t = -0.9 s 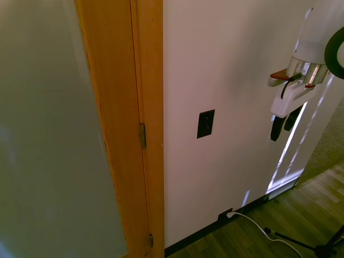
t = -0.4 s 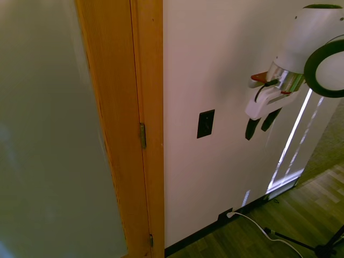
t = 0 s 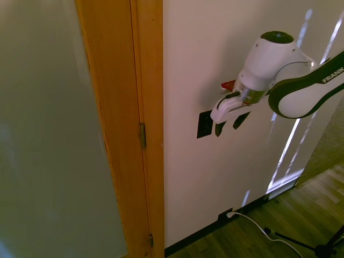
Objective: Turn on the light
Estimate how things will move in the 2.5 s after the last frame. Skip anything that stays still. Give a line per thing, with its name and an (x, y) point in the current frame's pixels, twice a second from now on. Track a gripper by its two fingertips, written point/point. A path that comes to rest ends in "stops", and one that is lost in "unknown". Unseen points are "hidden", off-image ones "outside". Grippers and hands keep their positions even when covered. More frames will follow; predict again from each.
robot gripper: (218, 137)/(235, 129) (202, 135)/(221, 128) (206, 131)/(216, 127) (207, 127)/(214, 124) (208, 123)/(213, 121) (209, 119)/(211, 118)

